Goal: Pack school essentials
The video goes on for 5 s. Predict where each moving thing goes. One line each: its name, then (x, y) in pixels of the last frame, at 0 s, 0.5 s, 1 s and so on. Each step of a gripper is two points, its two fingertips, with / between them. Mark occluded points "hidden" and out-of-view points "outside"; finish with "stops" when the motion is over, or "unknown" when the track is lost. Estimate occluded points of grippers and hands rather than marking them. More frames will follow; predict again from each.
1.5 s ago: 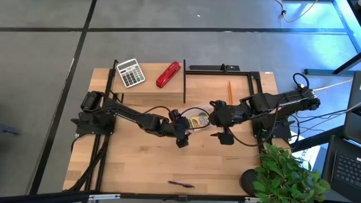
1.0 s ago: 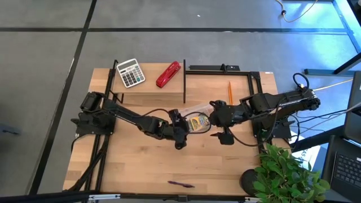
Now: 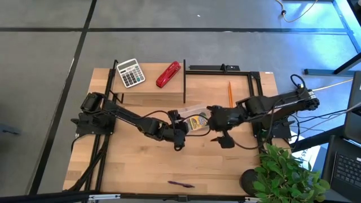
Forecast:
robot's right gripper: (211, 141)/(207, 125) (209, 135)/(207, 120) (207, 125)/(206, 111) (205, 123)/(204, 109) stops

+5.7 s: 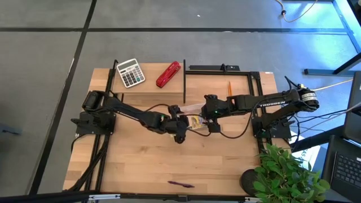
robot's left gripper: (184, 114)/(187, 128) (182, 119)/(185, 135) (172, 142)/(172, 159) (167, 148)/(167, 166) (166, 148)/(166, 165) (170, 142)/(172, 158) (171, 136)/(174, 150) (173, 130)/(176, 143) stops
robot's right gripper: (203, 123)/(202, 109) (202, 123)/(201, 109) (201, 123)/(201, 108) (205, 127)/(202, 113) (214, 156)/(206, 141) (213, 158)/(206, 143) (212, 156)/(206, 140) (211, 151)/(205, 136) stops

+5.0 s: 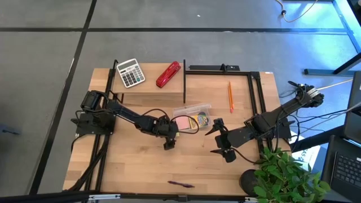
robot's left gripper: (173, 127)/(176, 141) (172, 127)/(177, 140) (173, 130)/(176, 143) (173, 130)/(177, 144) (173, 130)/(177, 144) (174, 133)/(176, 144) (174, 134)/(176, 142) (174, 135)/(176, 141) (174, 136)/(175, 140) (175, 137)/(175, 140) (173, 140)/(174, 143)

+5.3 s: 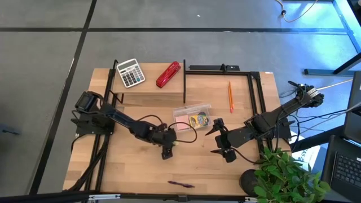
small yellow eraser: (174, 143) (182, 134) (186, 123) (186, 124) (186, 125) (184, 125) (184, 125) (184, 125) hidden (182, 124) (182, 124)
robot's left gripper: (174, 142)/(175, 146) (182, 133)/(183, 136) (184, 122)/(185, 126) (185, 124)/(186, 127) (185, 123)/(186, 126) (185, 123)/(186, 127) (185, 123)/(186, 126) (184, 123)/(186, 127) (184, 122)/(186, 129) (182, 135)/(183, 142) (171, 158)/(170, 165)
robot's right gripper: (211, 151)/(206, 136) (211, 152)/(205, 136) (210, 151)/(205, 136) (211, 151)/(204, 136) (206, 142)/(205, 126) stops

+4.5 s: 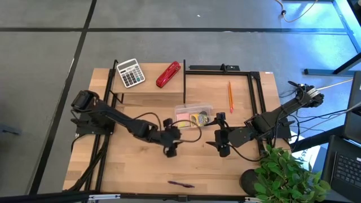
robot's left gripper: (182, 135)/(183, 142) (171, 158)/(170, 165) (169, 160)/(168, 168) (168, 169)/(166, 177) (168, 176)/(166, 184) (169, 177)/(167, 184) (172, 179)/(171, 186) (173, 178)/(171, 186) (173, 178)/(171, 185) (173, 177)/(171, 184) (172, 179)/(172, 182)
robot's right gripper: (206, 142)/(205, 126) (206, 142)/(205, 126) (205, 143)/(205, 127) (216, 165)/(207, 149) stops

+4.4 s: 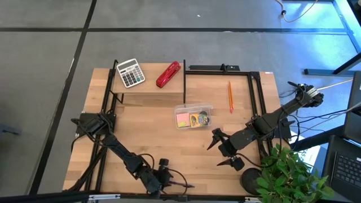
purple pen: (181, 184) (181, 184) (182, 183) (182, 183) (183, 181) (186, 176) (192, 162) (196, 140) (195, 124) (192, 113) (191, 112)
robot's left gripper: (173, 177)/(171, 185) (172, 179)/(172, 182) (172, 181)/(172, 182) (172, 181)/(172, 181) (172, 181)/(172, 181) (175, 177)/(175, 177) (182, 163)/(182, 163) (187, 142)/(187, 142) (187, 125)/(187, 125) (185, 116)/(185, 116) (184, 115)/(184, 118)
robot's right gripper: (217, 165)/(208, 150) (217, 165)/(208, 150) (217, 165)/(208, 150) (215, 163)/(207, 147) (214, 162)/(206, 146) (213, 160)/(206, 144) (211, 155)/(205, 139) (207, 146)/(205, 129) (205, 138)/(206, 122) stops

